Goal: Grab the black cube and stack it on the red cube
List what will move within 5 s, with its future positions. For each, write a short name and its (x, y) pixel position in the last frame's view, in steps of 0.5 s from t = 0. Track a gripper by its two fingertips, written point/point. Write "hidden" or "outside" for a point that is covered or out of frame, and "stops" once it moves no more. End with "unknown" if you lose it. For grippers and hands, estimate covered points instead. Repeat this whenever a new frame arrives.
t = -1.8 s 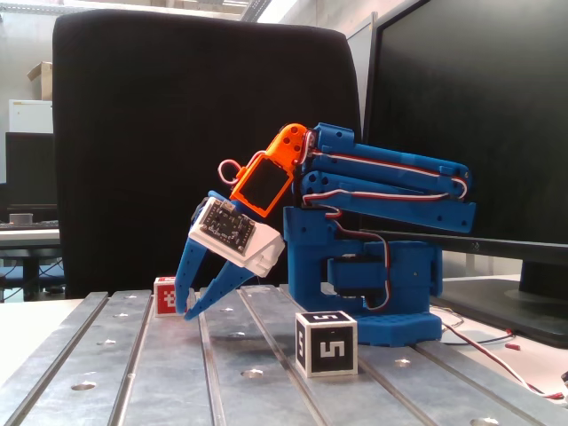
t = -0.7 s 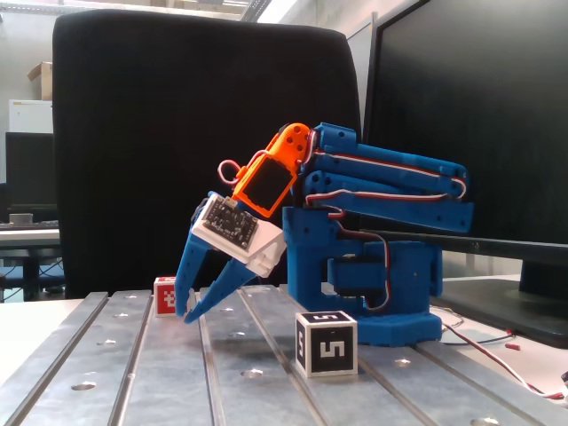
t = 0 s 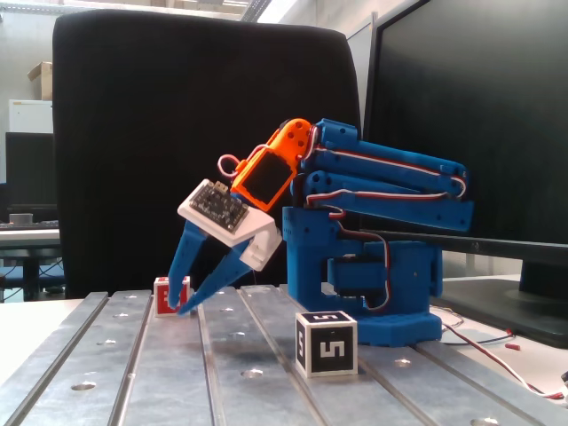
gripper: (158, 292)/(158, 292) (149, 249)/(149, 249) (109, 237)/(109, 237) (153, 273)/(153, 273) (217, 299)/(217, 299) (234, 299)/(234, 299) (259, 294)/(259, 294) (279, 304)/(279, 304) (282, 310)/(288, 304) (285, 311)/(296, 298) (292, 311)/(299, 297)

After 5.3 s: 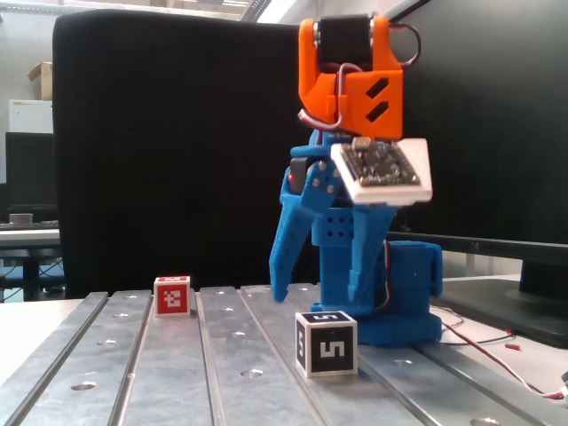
black cube: (327, 344) (327, 344) (331, 344) (336, 343) (338, 343) (339, 343) (334, 335) (267, 297) (178, 288) (139, 266) (148, 245)
gripper: (294, 315)/(301, 300) (299, 328)/(306, 309) (302, 349)/(310, 332) (302, 360)/(309, 344) (302, 361)/(309, 346) (302, 361)/(309, 347) (296, 354)/(304, 340) (245, 312)/(252, 304) (181, 301)/(189, 290) (145, 277)/(150, 270) (160, 251)/(161, 248)

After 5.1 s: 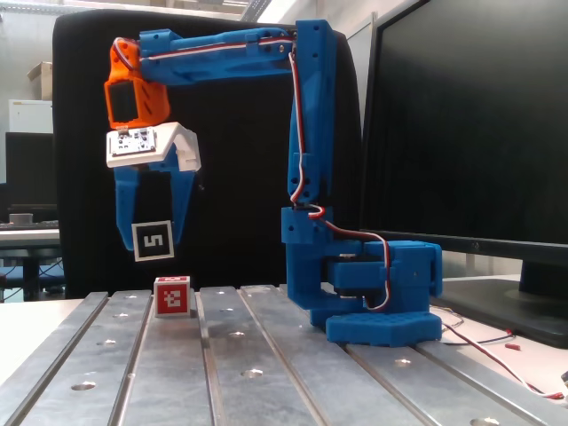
black cube: (153, 241) (157, 246) (161, 251) (165, 256) (170, 259) (173, 261) (172, 261) (171, 261) (172, 262) stops
gripper: (163, 250)/(165, 247) (160, 248)/(165, 245) (164, 255)/(168, 251) (167, 265)/(170, 260) (168, 264)/(171, 259) (174, 269)/(177, 264) stops

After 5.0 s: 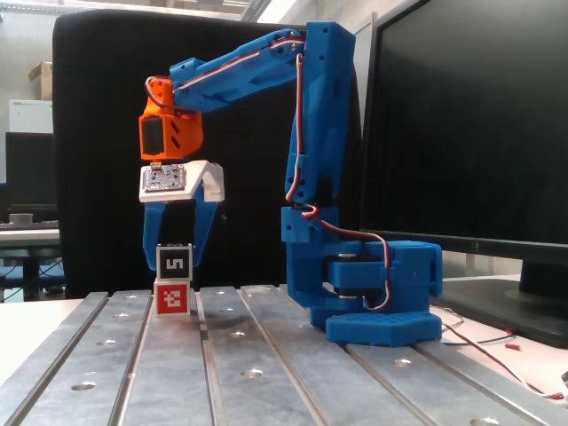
gripper: (174, 272)/(175, 266) (175, 272)/(176, 266) (174, 273)/(174, 266) (178, 268)/(178, 262) (176, 247)/(176, 243) (163, 222)/(163, 218) (119, 219)/(122, 217) (126, 257)/(130, 256) (152, 274)/(156, 272) (162, 287)/(165, 285) (164, 297)/(164, 297)

